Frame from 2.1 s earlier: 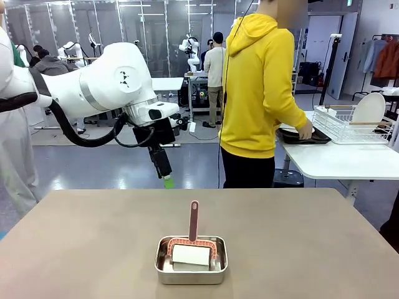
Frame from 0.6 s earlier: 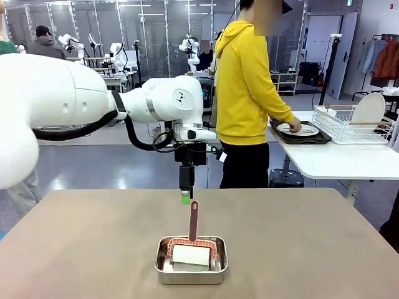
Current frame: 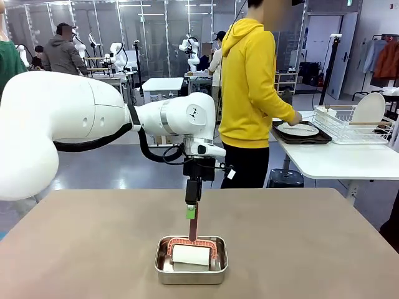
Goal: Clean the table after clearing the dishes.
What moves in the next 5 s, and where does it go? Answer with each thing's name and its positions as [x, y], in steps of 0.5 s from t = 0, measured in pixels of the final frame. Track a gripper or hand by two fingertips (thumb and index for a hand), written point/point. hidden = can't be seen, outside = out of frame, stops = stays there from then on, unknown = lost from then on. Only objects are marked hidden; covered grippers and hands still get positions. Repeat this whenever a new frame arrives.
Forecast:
pink lint roller: [192, 242] [192, 243] [191, 244] [191, 245] [194, 230] [169, 196] [127, 201] [113, 209] [120, 212] [122, 218] [122, 230]
dark gray dishcloth: [285, 100] [292, 98] [296, 94] [292, 83] [294, 89] hidden hidden hidden hidden hidden hidden
metal utensil: [305, 117] [300, 102] [297, 89] [298, 87] [294, 84] [298, 82] [320, 82] [327, 93] [323, 110] stops
mannequin in green shirt: [7, 107] [7, 107] [7, 107] [7, 107] [7, 107] [7, 107] [7, 107] [25, 104] [53, 100] [60, 97] [69, 94]
hand of person in yellow on the left: [300, 118]/[299, 122] [299, 105]/[299, 108] [297, 93]/[298, 96] [297, 90]/[299, 92] [292, 89]/[295, 91] [298, 85]/[301, 87] [321, 83]/[323, 87] [327, 89]/[328, 93] [317, 98]/[319, 103] [299, 129]/[302, 132] [300, 123]/[303, 126]
robot's left gripper: [191, 218]/[196, 213] [191, 229]/[195, 224] [192, 230]/[194, 226] [192, 230]/[193, 228] [192, 225]/[193, 223] [173, 175]/[171, 175] [113, 189]/[108, 191] [113, 205]/[109, 208] [112, 203]/[108, 207] [113, 204]/[109, 208] [118, 222]/[114, 226]

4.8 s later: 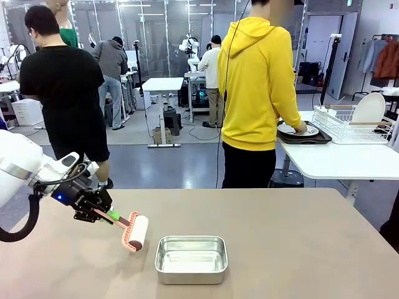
pink lint roller: [127, 228] [115, 233] [95, 238] [47, 239] [35, 227] [36, 226] [36, 226] [51, 224] [120, 218] [154, 228] [189, 237]
dark gray dishcloth: hidden hidden [297, 105] [297, 102] [292, 96] hidden hidden hidden hidden hidden [292, 102]
metal utensil: [299, 131] [299, 111] [299, 94] [296, 92] [298, 88] [304, 87] [315, 88] [335, 97] [327, 111] stops
mannequin in green shirt: [67, 95] [72, 92] [76, 90] [78, 90] [85, 92] [83, 93] stops
hand of person in yellow on the left: [301, 131]/[304, 133] [299, 112]/[301, 115] [297, 97]/[299, 100] [294, 95]/[296, 98] [297, 91]/[299, 94] [304, 89]/[306, 93] [315, 89]/[318, 93] [339, 97]/[340, 101] [338, 105]/[339, 109] [320, 115]/[322, 119] [302, 125]/[305, 129]
robot's left gripper: [117, 217]/[113, 220] [112, 228]/[108, 232] [88, 229]/[85, 233] [32, 232]/[27, 235] [22, 220]/[17, 223] [20, 214]/[16, 217] [23, 217]/[18, 220] [31, 217]/[27, 219] [114, 203]/[111, 201] [166, 217]/[166, 213] [188, 223]/[188, 219]

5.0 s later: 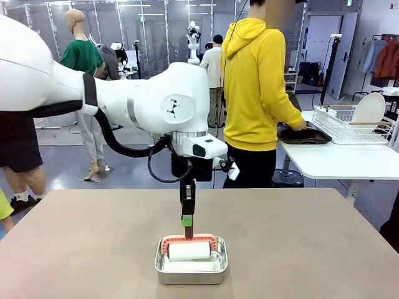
white plate: [294, 126] [297, 122] [299, 118] [299, 115] [304, 113] [327, 103] [356, 98] [356, 110] [358, 114] stops
dark gray dishcloth: [292, 102] [290, 104] [291, 106] [299, 106] [296, 108] [289, 112] [286, 110] hidden hidden [287, 113] [284, 116]
mannequin in lime trousers: [2, 202] [8, 164] [12, 133] stops
hand of person in yellow on the left: [302, 125]/[305, 129] [302, 120]/[303, 124] [300, 114]/[300, 119] [298, 111]/[298, 116] [303, 110]/[304, 115] [330, 98]/[332, 103] [363, 89]/[364, 95] [369, 96]/[370, 104] [359, 110]/[357, 118] [281, 148]/[274, 154] [269, 150]/[261, 154]
hand of person in yellow on the right: outside outside outside outside [289, 102]/[294, 102] outside [284, 110]/[286, 107] outside outside [280, 114]/[285, 113] [272, 114]/[277, 113]
robot's left gripper: [188, 223]/[188, 219] [187, 226]/[187, 223] [188, 228]/[187, 223] [191, 223]/[189, 210] [192, 221]/[190, 208] [192, 223]/[190, 210] [197, 217]/[193, 206] [178, 158]/[167, 167] [73, 159]/[69, 183] outside outside

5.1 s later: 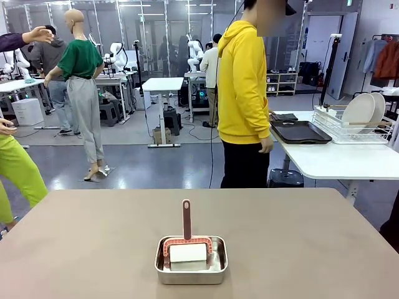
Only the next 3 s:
hand of person in yellow on the left: [270, 149]/[262, 153] [269, 149]/[261, 153] [258, 151]/[251, 155] [233, 156]/[227, 161] [180, 172]/[175, 176] [162, 173]/[160, 179] [172, 181]/[169, 187]
hand of person in yellow on the right: [271, 115]/[275, 113] outside outside [254, 146]/[256, 150] [241, 157]/[243, 162] [233, 170]/[235, 176] [242, 181]/[245, 187]

